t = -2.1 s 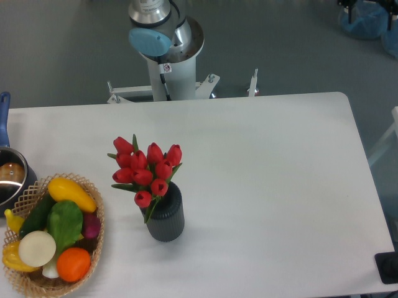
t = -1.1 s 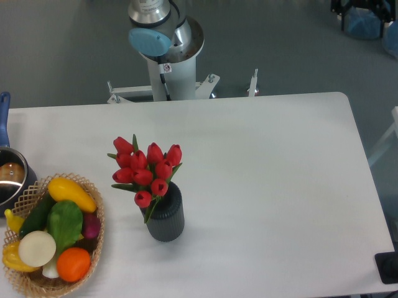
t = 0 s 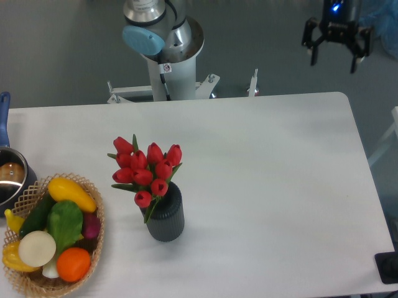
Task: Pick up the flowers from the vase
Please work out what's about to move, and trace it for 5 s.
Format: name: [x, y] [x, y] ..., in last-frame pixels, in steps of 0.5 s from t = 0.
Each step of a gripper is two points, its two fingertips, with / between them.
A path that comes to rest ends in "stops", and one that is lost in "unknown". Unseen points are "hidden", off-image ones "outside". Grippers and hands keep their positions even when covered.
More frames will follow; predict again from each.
gripper: [354, 69]/[316, 63] [320, 114]/[283, 103] [299, 124]/[264, 110] [269, 141]/[236, 124] [235, 156]/[206, 135] [213, 172]/[186, 148] [194, 185]/[169, 158] [184, 195]/[159, 167] [171, 199]/[148, 170] [165, 200]/[143, 171] [165, 200]/[143, 171]

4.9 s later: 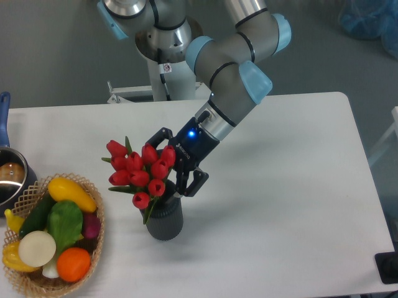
red tulip bouquet: [144, 177] [143, 179] [142, 183] [142, 182] [141, 180] [139, 172] [137, 165] [134, 153] [133, 137] [133, 120] [172, 111]
gripper: [164, 200]/[142, 170] [162, 201]/[143, 176] [157, 200]/[144, 183] [155, 197]/[147, 186] [154, 195]/[147, 186] [148, 188]/[141, 178] [149, 183]/[141, 173] [147, 173]/[137, 163] [143, 159]/[133, 149] [145, 144]/[134, 133] [158, 136]/[146, 126]

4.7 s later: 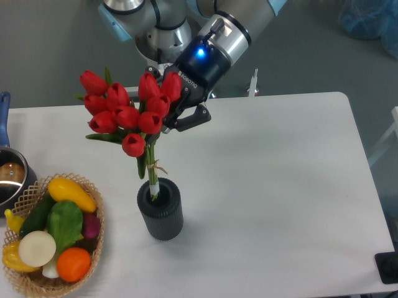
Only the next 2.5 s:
red tulip bouquet: [133, 115] [191, 109] [259, 100] [319, 95] [334, 105] [336, 107]
gripper: [149, 140]/[137, 130] [183, 135]/[169, 126] [276, 120]/[260, 114] [336, 109]/[320, 106] [345, 121]/[330, 118] [347, 119]/[332, 117]

